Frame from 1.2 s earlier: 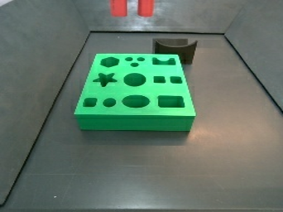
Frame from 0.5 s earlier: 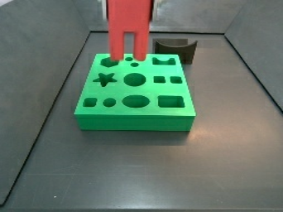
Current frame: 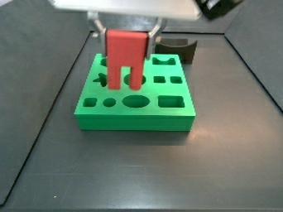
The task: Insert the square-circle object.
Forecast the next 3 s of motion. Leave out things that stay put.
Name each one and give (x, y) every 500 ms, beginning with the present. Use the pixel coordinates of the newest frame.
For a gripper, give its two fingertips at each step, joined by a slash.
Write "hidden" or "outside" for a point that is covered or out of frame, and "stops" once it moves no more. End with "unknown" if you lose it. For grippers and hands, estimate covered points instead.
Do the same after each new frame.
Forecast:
red square-circle peg: (126, 57) (101, 73) (98, 78) (97, 84) (95, 88) (91, 93) (88, 95)
green block with shaped holes: (135, 92) (135, 92) (134, 92) (133, 93) (132, 94) (129, 95) (127, 96)
robot gripper: (104, 56)/(148, 59) (80, 73)/(122, 76) (77, 77)/(119, 82) (77, 82)/(117, 88) (75, 88)/(115, 93) (72, 93)/(110, 97) (70, 96)/(107, 100)

